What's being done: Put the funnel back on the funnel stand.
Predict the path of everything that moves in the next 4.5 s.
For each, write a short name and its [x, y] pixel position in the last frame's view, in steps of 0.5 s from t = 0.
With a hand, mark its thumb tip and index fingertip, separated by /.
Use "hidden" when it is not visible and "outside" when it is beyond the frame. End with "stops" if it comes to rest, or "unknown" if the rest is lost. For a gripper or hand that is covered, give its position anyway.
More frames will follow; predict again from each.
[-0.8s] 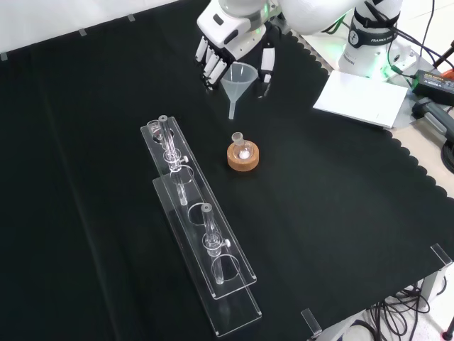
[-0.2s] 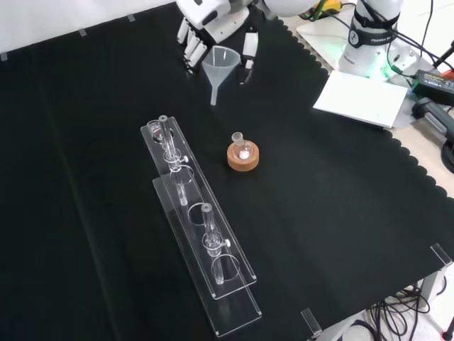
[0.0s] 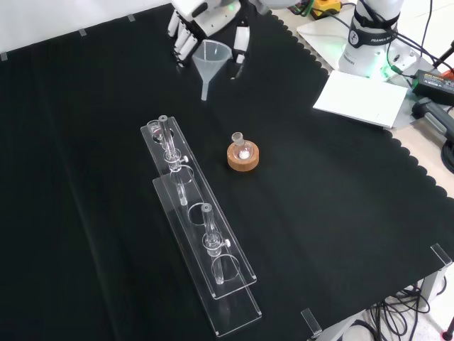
translucent plastic funnel: [210, 62] [181, 56] [157, 69] [156, 83] [156, 96] [158, 106] [159, 116] [158, 124] stops
white five-fingered robot hand: [233, 78]/[181, 70] [204, 74]/[149, 63] [182, 87]/[126, 78] [181, 100]/[126, 94] [180, 112]/[126, 109] [182, 122]/[128, 120] [186, 128]/[127, 128] [195, 129]/[120, 133] [202, 109]/[128, 109] [212, 80]/[142, 70]

